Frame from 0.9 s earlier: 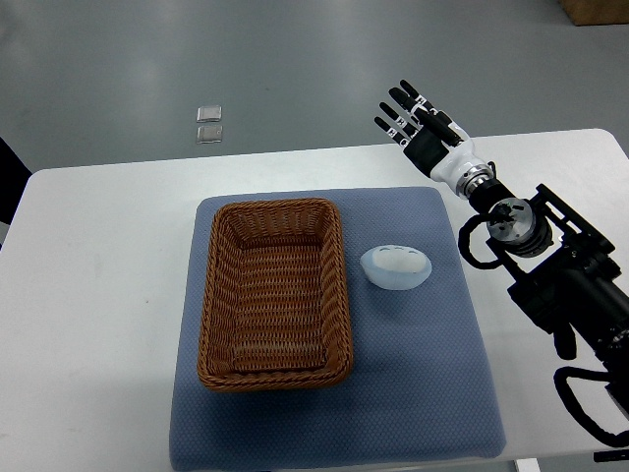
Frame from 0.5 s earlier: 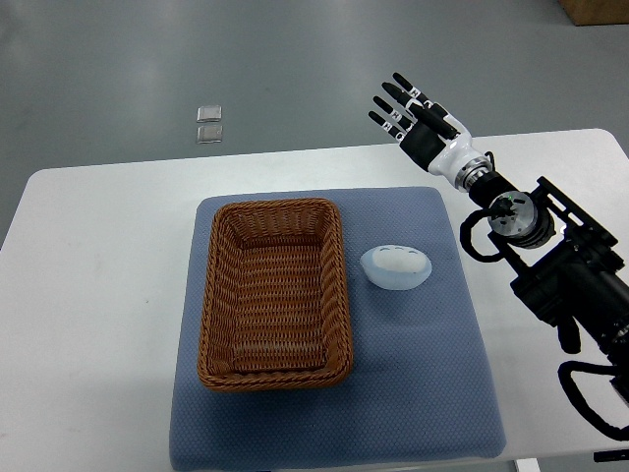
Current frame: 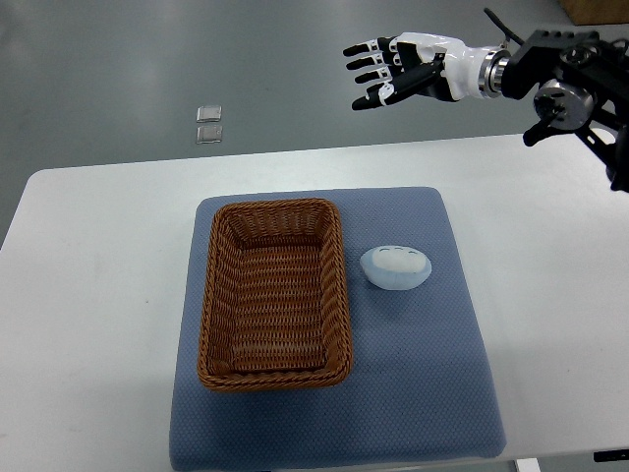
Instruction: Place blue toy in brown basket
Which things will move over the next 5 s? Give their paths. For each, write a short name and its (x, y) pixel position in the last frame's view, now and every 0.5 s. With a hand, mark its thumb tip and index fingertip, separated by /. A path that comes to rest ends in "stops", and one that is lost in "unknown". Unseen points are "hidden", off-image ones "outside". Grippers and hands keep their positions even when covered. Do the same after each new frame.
light blue plush toy: (396, 267) (396, 267) (396, 267) (396, 267) (397, 264) (400, 245) (347, 211) (281, 221) (275, 253) (286, 270) (285, 274)
black and white robot hand: (355, 106)/(345, 53) (419, 189)/(368, 140) (426, 234)/(380, 187) (415, 271)/(381, 224) (404, 279)/(374, 235) (400, 255)/(382, 218) (344, 220)/(329, 183) (277, 229)/(261, 194) (271, 261)/(256, 228) (281, 278)/(263, 241) (289, 268)/(252, 217)

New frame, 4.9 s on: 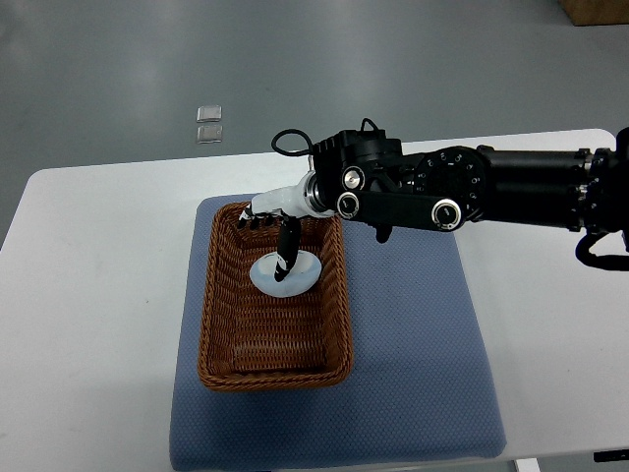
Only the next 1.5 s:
black and white robot hand: (278, 279)/(240, 226) (330, 227)/(299, 181) (383, 175)/(359, 136) (435, 123)/(418, 91)

